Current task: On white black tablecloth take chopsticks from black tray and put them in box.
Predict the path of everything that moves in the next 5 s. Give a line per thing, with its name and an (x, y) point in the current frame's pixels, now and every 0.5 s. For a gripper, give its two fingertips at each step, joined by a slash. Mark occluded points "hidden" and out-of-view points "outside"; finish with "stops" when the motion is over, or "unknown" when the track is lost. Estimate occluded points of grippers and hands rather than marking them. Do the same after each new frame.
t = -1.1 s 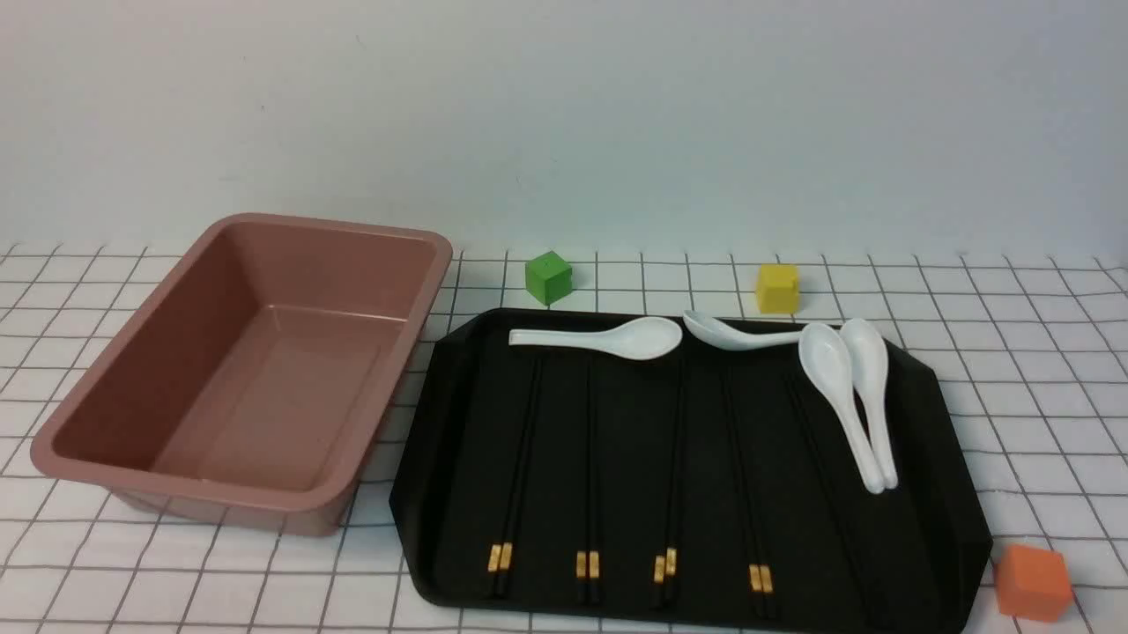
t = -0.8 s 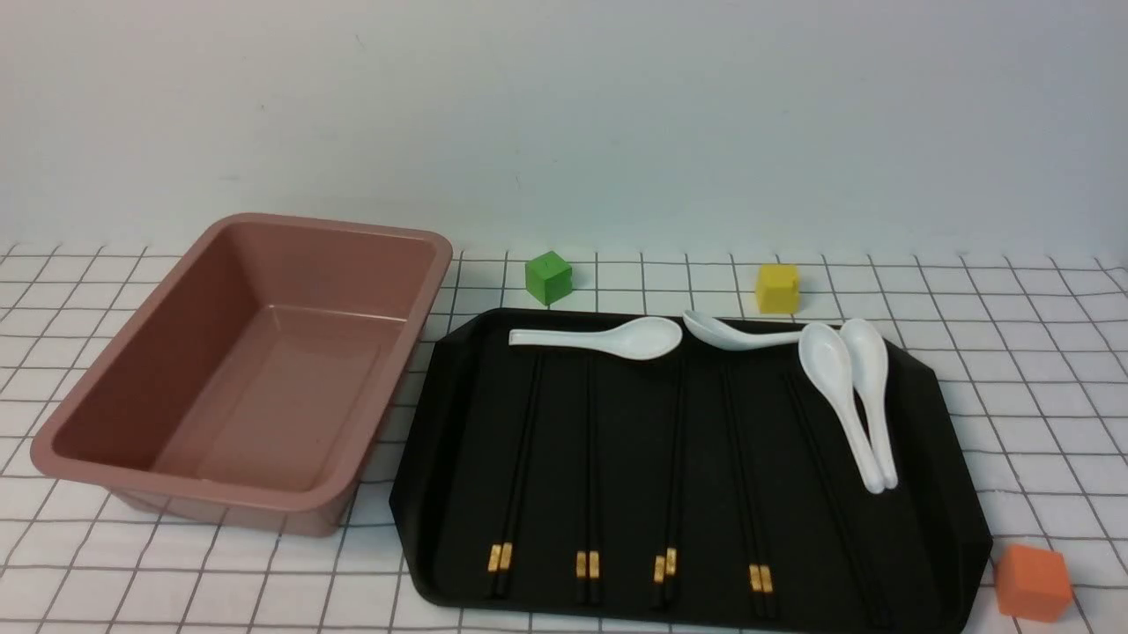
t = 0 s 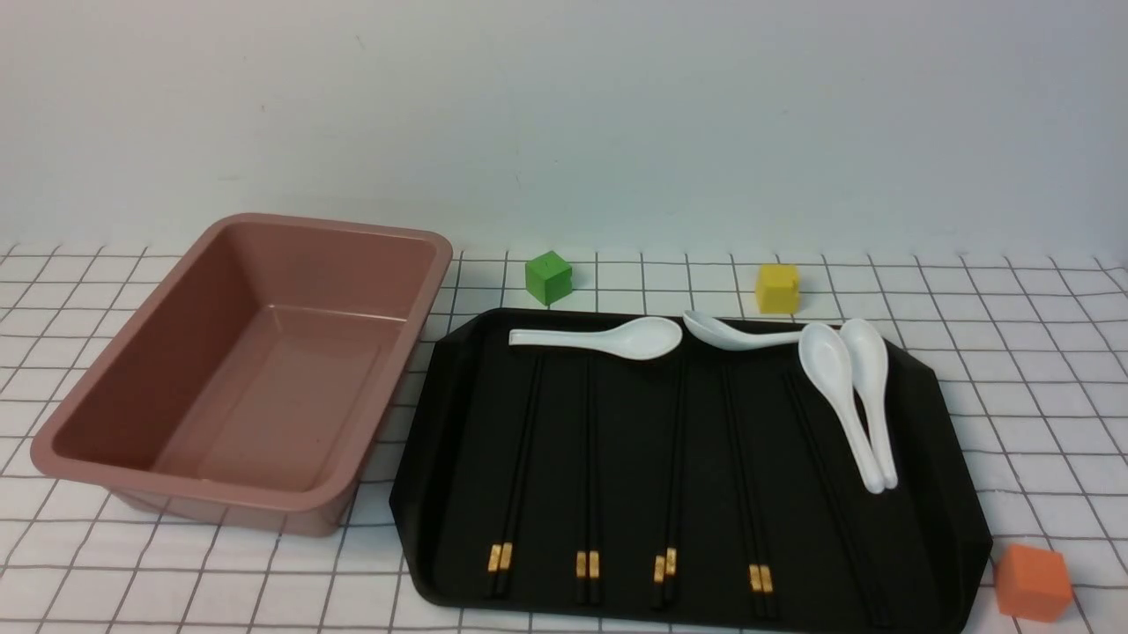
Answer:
black chopsticks with gold bands: (516, 475) (516, 475) (516, 475) (516, 475) (516, 475) (516, 475) (516, 475) (516, 475) (479, 390) (408, 231) (280, 331)
robot's left gripper: outside outside outside outside (402, 606)/(402, 606) (473, 491)/(518, 480) (476, 524)/(522, 519) (494, 535)/(540, 537) (497, 542)/(520, 542) (407, 311)/(429, 309) (205, 376)/(225, 374)

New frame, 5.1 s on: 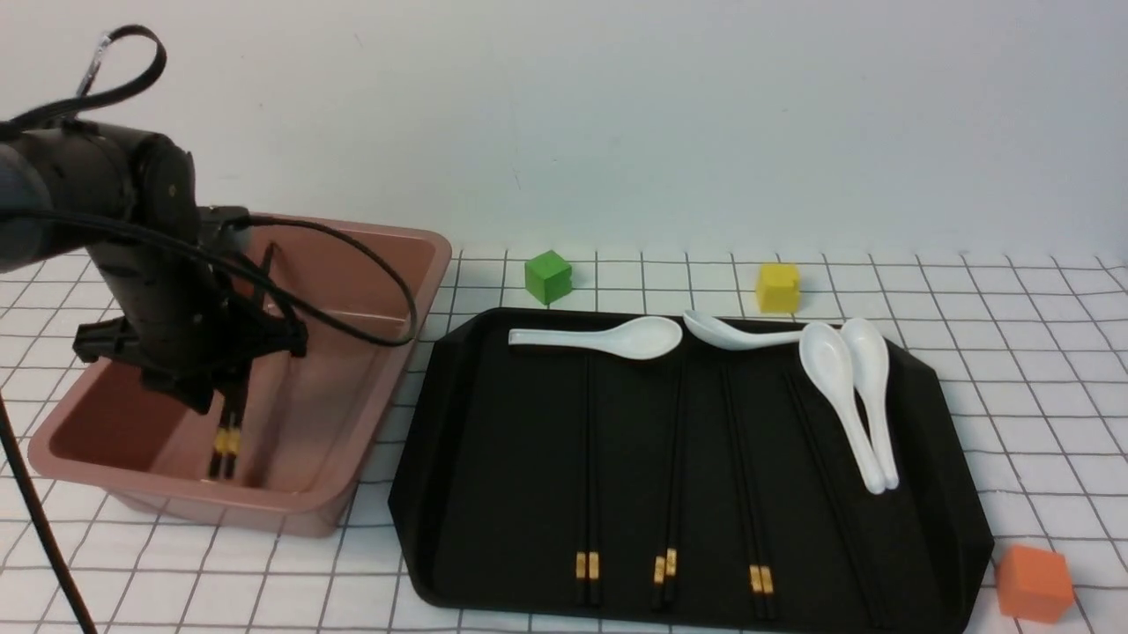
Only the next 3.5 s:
black chopsticks with gold bands: (245, 363) (282, 405) stops
robot's left gripper: (209, 402)/(240, 400) (150, 298)/(150, 298) (26, 509)/(26, 509) outside outside outside outside outside

